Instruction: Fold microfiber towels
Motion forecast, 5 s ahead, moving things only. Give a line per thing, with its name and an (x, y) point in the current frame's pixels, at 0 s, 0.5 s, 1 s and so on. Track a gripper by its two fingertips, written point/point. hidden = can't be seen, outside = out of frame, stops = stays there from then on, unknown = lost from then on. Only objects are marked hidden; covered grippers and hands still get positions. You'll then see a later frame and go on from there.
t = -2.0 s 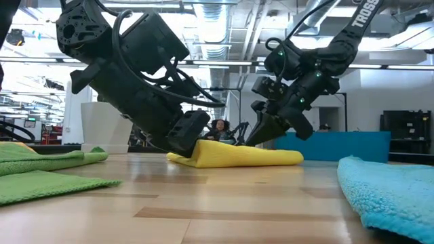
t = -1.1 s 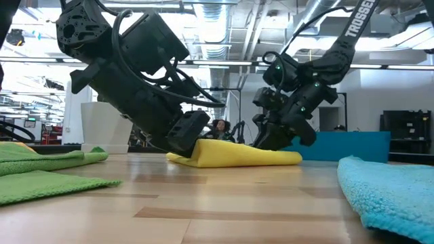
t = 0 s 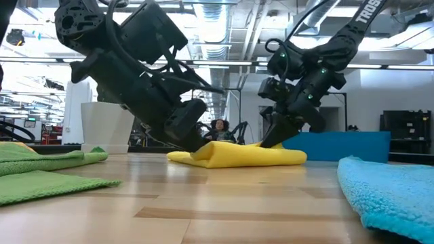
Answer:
robot's left gripper: (198, 152)/(206, 154) (199, 138)/(204, 139) (210, 132)/(215, 133) (205, 161)/(210, 164) (204, 162)/(209, 165) (204, 163)/(209, 166) (204, 164)/(208, 166) (204, 164)/(208, 167) (204, 161)/(208, 164) (204, 158)/(208, 161) (208, 139)/(212, 142)
robot's right gripper: (261, 149)/(260, 148) (265, 150)/(264, 149) (266, 150)/(265, 150) (265, 142)/(263, 141) (266, 105)/(265, 106) (263, 162)/(262, 161) (241, 115)/(241, 115) (223, 151)/(222, 150) (225, 147)/(224, 146) (205, 159)/(205, 159) (207, 120)/(207, 120)

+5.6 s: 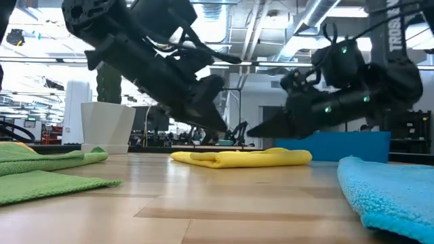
robot's left gripper: (220, 130)/(226, 131) (216, 164)/(222, 167) (212, 168)/(217, 171) (207, 157)/(212, 160) (235, 119)/(239, 119) (216, 172)/(220, 176) (206, 168)/(207, 173) (202, 98)/(205, 99) (184, 121)/(192, 117) (176, 137)/(189, 132) (172, 155)/(185, 153)
robot's right gripper: (248, 137)/(248, 137) (254, 156)/(254, 156) (253, 158)/(254, 158) (258, 136)/(258, 137) (250, 154)/(250, 154) (256, 151)/(256, 151) (227, 159)/(227, 159) (234, 113)/(235, 114) (247, 139)/(252, 137) (245, 148)/(252, 146) (248, 155)/(255, 155)

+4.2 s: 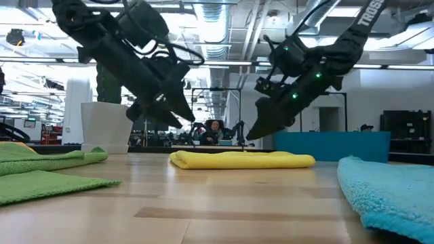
blue plastic bin: (332, 146) (332, 146) (337, 137) (343, 126) (339, 130) (333, 138) (329, 143) (327, 145) (325, 146) (327, 146) (329, 146)
robot's left gripper: (181, 126)/(193, 121) (174, 147)/(188, 143) (171, 156)/(183, 155) (171, 157)/(178, 157) (171, 157)/(178, 157) (171, 157)/(177, 157) (172, 157)/(177, 158) (170, 159)/(174, 160) (168, 160)/(169, 163) stops
robot's right gripper: (247, 139)/(253, 138) (246, 151)/(252, 149) (244, 139)/(251, 139) (261, 140)/(268, 138) (284, 125)/(291, 123) (287, 122)/(295, 121) (263, 125)/(269, 128) (252, 104)/(257, 109) (239, 140)/(247, 142) (238, 132)/(247, 135) (237, 125)/(246, 129)

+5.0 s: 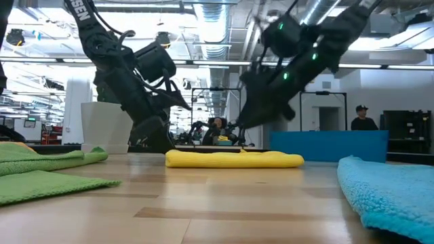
robot's left gripper: (168, 162)/(167, 166) (167, 161)/(166, 164) (167, 162)/(166, 165) (167, 162)/(166, 164) (169, 161)/(168, 163) (169, 160)/(169, 162) (177, 156)/(177, 158) (190, 145)/(191, 145) (185, 141)/(188, 143) (181, 146)/(188, 147) (183, 156)/(189, 158)
robot's right gripper: (237, 125)/(246, 129) (240, 150)/(251, 151) (246, 153)/(258, 154) (244, 150)/(256, 152) (243, 151)/(255, 153) (241, 160)/(253, 162) (247, 158)/(248, 158) (253, 138)/(253, 138) stops

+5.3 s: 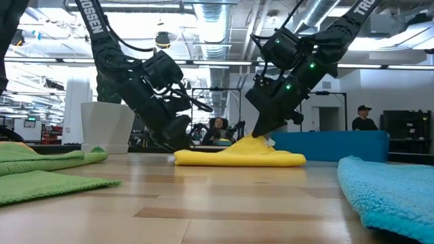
yellow microfiber towel: (241, 155) (238, 155) (238, 153) (238, 148) (240, 146) (243, 146) (245, 146) (244, 146) (244, 146) (247, 142) (251, 143)
robot's left gripper: (184, 158)/(189, 159) (191, 152)/(192, 152) (195, 145)/(195, 145) (197, 135)/(198, 135) (198, 122)/(198, 122) (199, 113)/(199, 112) (200, 106)/(201, 105) (205, 111)/(205, 111) (216, 101)/(216, 100) (224, 87)/(224, 86) (232, 99)/(233, 98)
robot's right gripper: (254, 136)/(254, 136) (255, 137)/(255, 137) (257, 133)/(258, 133) (268, 121)/(269, 121) (274, 124)/(275, 124) (288, 134)/(288, 133) (289, 134)/(289, 134) (293, 135)/(294, 135) (298, 139)/(299, 137) (296, 131)/(297, 129) (315, 133)/(314, 133)

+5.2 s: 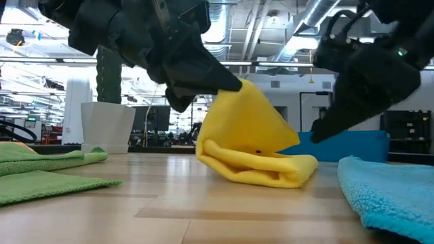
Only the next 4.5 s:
yellow microfiber towel: (252, 143) (249, 144) (245, 144) (244, 149) (252, 152) (259, 156) (260, 157) (262, 159) (272, 167) (272, 167)
robot's left gripper: (239, 89)/(239, 89) (237, 91)/(237, 90) (233, 93)/(233, 92) (236, 98)/(236, 97) (261, 124)/(261, 124) (266, 120)/(266, 116) (276, 106)/(280, 87) (260, 142)/(263, 139) (275, 171)/(278, 171) (275, 171)/(277, 171)
robot's right gripper: (312, 139)/(311, 140) (304, 170)/(303, 169) (289, 166)/(290, 166) (283, 163)/(284, 163) (279, 160)/(281, 160) (279, 160)/(280, 160) (279, 160)/(281, 160) (279, 160)/(281, 160) (280, 153)/(281, 153) (289, 113)/(285, 115)

